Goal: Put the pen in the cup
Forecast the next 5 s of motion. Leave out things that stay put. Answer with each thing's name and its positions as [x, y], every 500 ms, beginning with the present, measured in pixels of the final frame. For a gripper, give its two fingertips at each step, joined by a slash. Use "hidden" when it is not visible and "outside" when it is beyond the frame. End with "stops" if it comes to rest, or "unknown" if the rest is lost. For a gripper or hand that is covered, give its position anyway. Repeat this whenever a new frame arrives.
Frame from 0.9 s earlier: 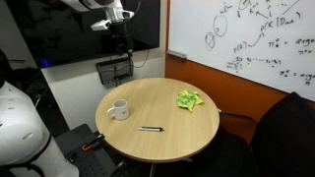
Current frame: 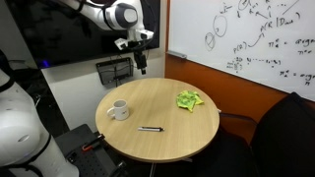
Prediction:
silver and black pen: [151, 129] [151, 129] [151, 129] [151, 129] [151, 129] [151, 129] [151, 129] [149, 128] [143, 114] [136, 108] [130, 102]
gripper: [144, 74]/[139, 69] [155, 101]/[156, 93] [152, 120]/[156, 112] [152, 120]/[156, 112] [152, 124]/[154, 114] [151, 133]/[152, 124] [154, 131]/[155, 128] [152, 131]/[153, 129] [144, 117]/[146, 116] [134, 107]/[137, 107] [130, 102]/[133, 102]

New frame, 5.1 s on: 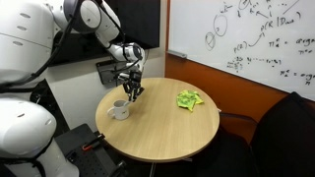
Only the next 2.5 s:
silver and black pen: [129, 101] [126, 98] [124, 97] [123, 103] [122, 106] [122, 106]
gripper: [130, 101]/[133, 102] [126, 96]/[130, 97] [125, 95]/[128, 96] [125, 102]/[128, 103] [121, 93]/[129, 96] [121, 84]/[129, 88]

